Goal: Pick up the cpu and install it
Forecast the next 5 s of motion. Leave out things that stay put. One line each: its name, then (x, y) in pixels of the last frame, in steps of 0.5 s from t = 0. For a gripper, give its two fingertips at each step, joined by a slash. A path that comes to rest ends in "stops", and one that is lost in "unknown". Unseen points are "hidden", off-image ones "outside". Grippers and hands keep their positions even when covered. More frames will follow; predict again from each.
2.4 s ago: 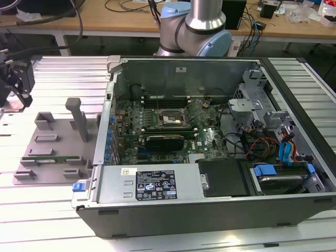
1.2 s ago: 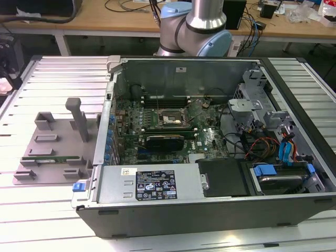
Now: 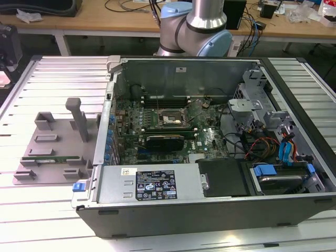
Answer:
silver square CPU: (0, 80) (2, 80) (4, 80) (7, 80) (10, 80) (13, 80) (16, 80) (20, 80) (27, 80) (36, 80) (45, 80)
gripper: (20, 85)/outside (22, 85)/outside (24, 84)/(0, 85) (28, 84)/(4, 85) (32, 84)/(8, 85) (34, 84)/(11, 84) (37, 84)/(14, 84) (41, 84)/(18, 84) (48, 84)/(25, 84) (56, 84)/(32, 84) (63, 84)/(40, 84)

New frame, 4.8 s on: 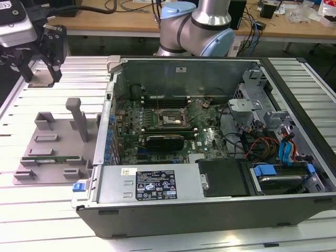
silver square CPU: (41, 80) (50, 79) (58, 79) (67, 79) (76, 79) (86, 79) (98, 78) (111, 78) (125, 78) (139, 78) (153, 78)
gripper: (61, 84)/(37, 84) (68, 84)/(45, 84) (75, 83)/(52, 84) (83, 83)/(61, 84) (90, 83)/(67, 83) (101, 83)/(78, 83) (111, 83)/(89, 83) (127, 83)/(105, 83) (137, 82)/(115, 83) (151, 82)/(129, 82) (165, 82)/(143, 82)

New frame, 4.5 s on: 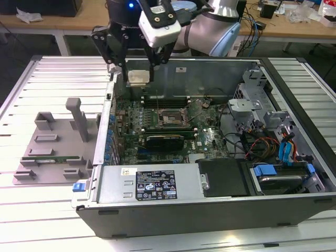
silver square CPU: (139, 78) (153, 78) (161, 78) (166, 80) (166, 86) (167, 90) (169, 94) (170, 98) stops
gripper: (151, 82)/(129, 82) (165, 82)/(143, 82) (176, 82)/(155, 82) (176, 84)/(155, 85) (176, 89)/(155, 90) (177, 92)/(157, 92) (178, 96)/(159, 97) (180, 101)/(161, 102) stops

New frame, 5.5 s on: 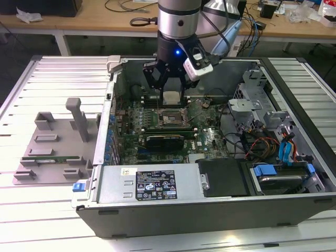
gripper: (180, 100)/(163, 100) (180, 97)/(163, 97) (182, 97)/(165, 97) (183, 97)/(166, 97) (184, 97)/(167, 97) (184, 97)/(167, 97) (184, 99)/(167, 96) (184, 100)/(168, 96) (184, 101)/(169, 95) stops

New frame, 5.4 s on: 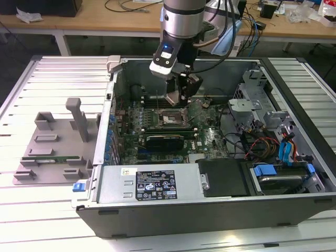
silver square CPU: (175, 98) (175, 98) (175, 98) (175, 99) (175, 101) (175, 102) (174, 104) (174, 106) (174, 108) (174, 110) (173, 111)
gripper: (181, 104)/(171, 94) (180, 105)/(172, 95) (179, 106)/(173, 95) (178, 107)/(174, 95) (178, 107)/(174, 96) (178, 110)/(175, 98) (177, 111)/(175, 99) (177, 113)/(174, 102) (177, 115)/(174, 103) (176, 117)/(173, 106) (175, 118)/(173, 107)

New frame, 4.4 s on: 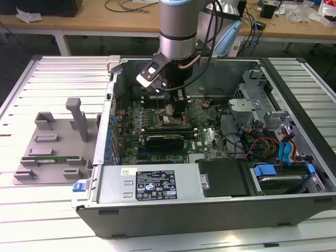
silver square CPU: (174, 110) (173, 111) (173, 112) (173, 113) (172, 114) stops
gripper: (176, 117)/(174, 106) (176, 117)/(173, 106) (175, 120)/(172, 109) (174, 121)/(172, 110) (174, 122)/(172, 111) (173, 123)/(171, 112) stops

